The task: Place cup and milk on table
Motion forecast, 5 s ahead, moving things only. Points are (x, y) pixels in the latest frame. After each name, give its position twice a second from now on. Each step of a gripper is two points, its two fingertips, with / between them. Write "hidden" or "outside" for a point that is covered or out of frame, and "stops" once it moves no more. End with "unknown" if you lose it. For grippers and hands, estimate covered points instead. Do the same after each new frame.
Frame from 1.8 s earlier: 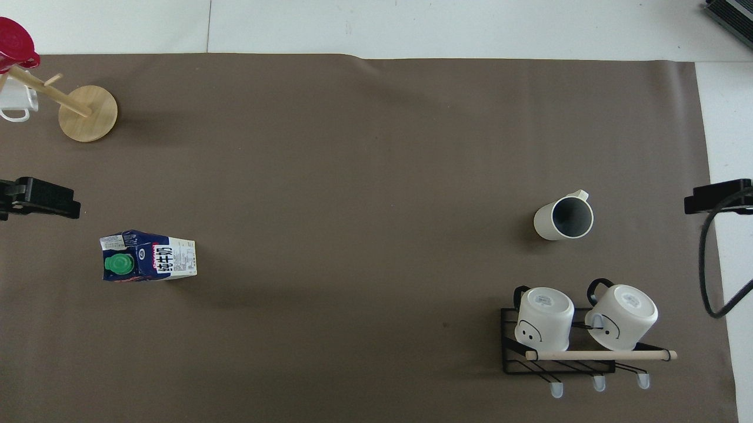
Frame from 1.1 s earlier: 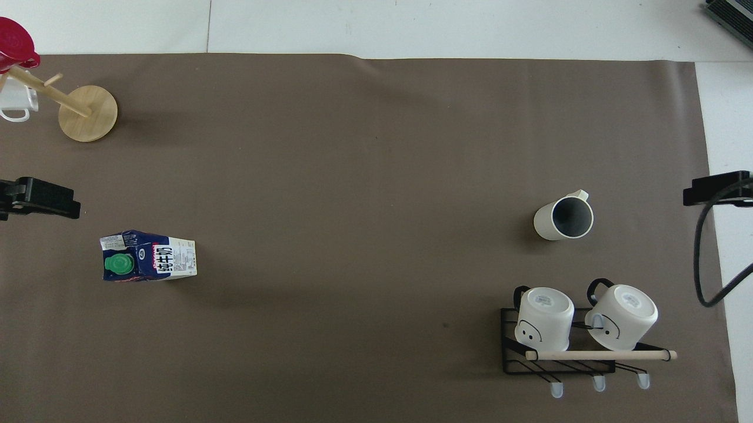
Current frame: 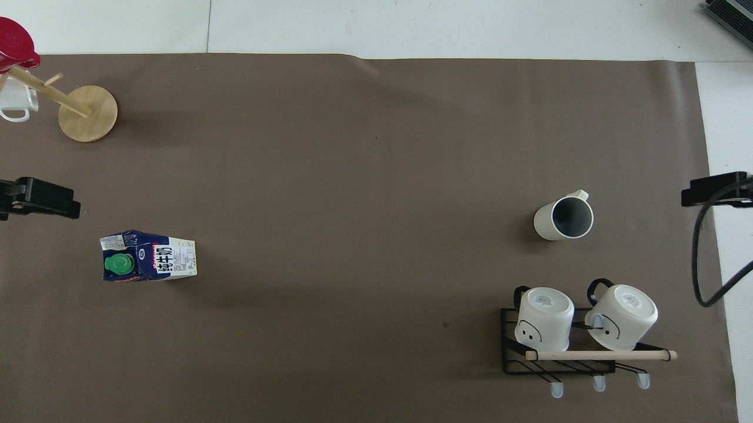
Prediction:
robot's right gripper: outside/(688, 197) outside/(688, 197) outside/(687, 197) outside/(687, 198) outside/(686, 199) (745, 207)/(678, 204) (686, 200)/(630, 198) (637, 196)/(589, 195) (608, 207)/(565, 209) (612, 207)/(569, 211) (612, 189)/(567, 195)

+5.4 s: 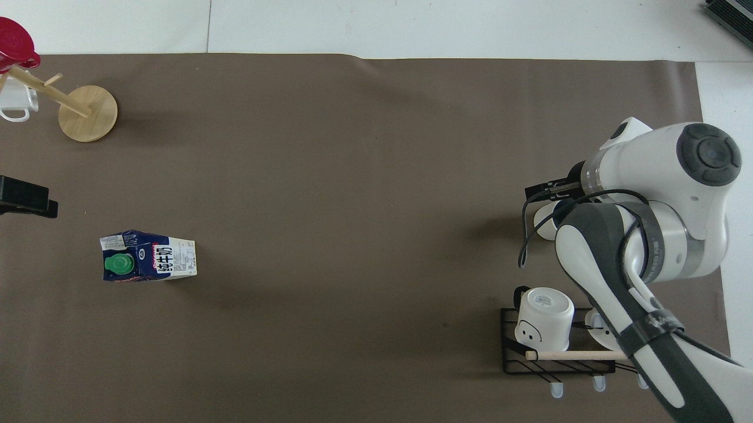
white cup with dark interior: (564, 217) (564, 217) (564, 217) (564, 215) (565, 200) (566, 183) (519, 185) (457, 198) hidden hidden hidden
robot's left gripper: (47, 209)/outside (55, 204)/outside (54, 197)/outside (51, 197)/outside (52, 197)/outside (54, 197)/outside (45, 197)/outside (67, 226)/(1, 229) (124, 241)/(66, 239) (136, 257)/(80, 255) (141, 255)/(86, 253)
robot's right gripper: (577, 187)/(533, 194) (573, 201)/(531, 208) (566, 206)/(526, 213) (554, 206)/(536, 209) (546, 207)/(544, 208) (551, 184)/(549, 183) (504, 176)/(502, 175) (440, 185)/(438, 184) (394, 210)/(392, 209) (375, 218)/(373, 217) (372, 220)/(370, 219)

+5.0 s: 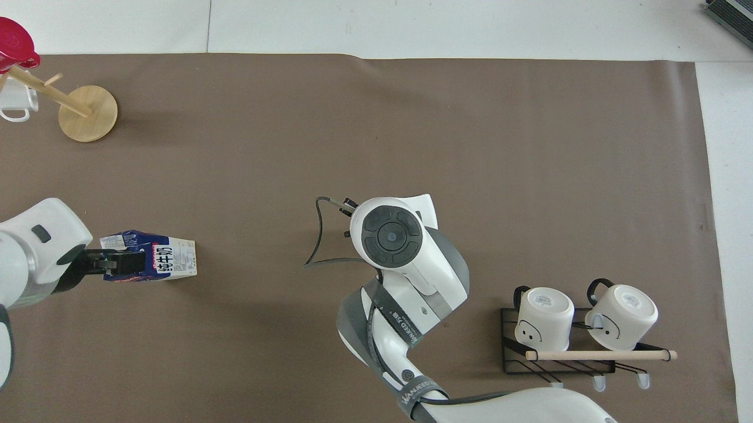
blue milk carton with green cap: (148, 256) (148, 256) (148, 256) (148, 256) (148, 255) (142, 247) (180, 239) (231, 235) (271, 229) (312, 220) (315, 221)
robot's left gripper: (141, 255)/(86, 253) (147, 257)/(94, 255) (152, 253)/(101, 250) (153, 251)/(104, 250) (146, 250)/(115, 250) (136, 242)/(108, 241) (170, 232)/(140, 235) (251, 226)/(224, 228) (305, 214)/(279, 216) (321, 211)/(296, 213) (320, 214)/(296, 216)
robot's right gripper: (372, 220)/(370, 219) (379, 224)/(365, 216) (400, 207)/(360, 187) (462, 189)/(413, 175) (545, 204)/(491, 197) (641, 197)/(582, 194) (687, 184)/(622, 182) (708, 186)/(638, 183) (711, 183)/(644, 185) (707, 183)/(641, 186) (724, 185)/(656, 186)

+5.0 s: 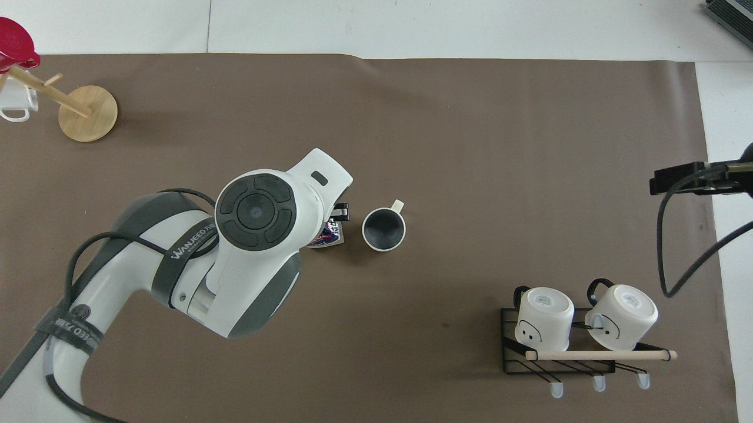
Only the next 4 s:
robot's left gripper: (320, 214)/(296, 216) (328, 213)/(286, 216) (320, 199)/(267, 205) (235, 189)/(172, 192) (125, 186)/(55, 190) (94, 192)/(22, 192) (82, 200)/(12, 202) stops

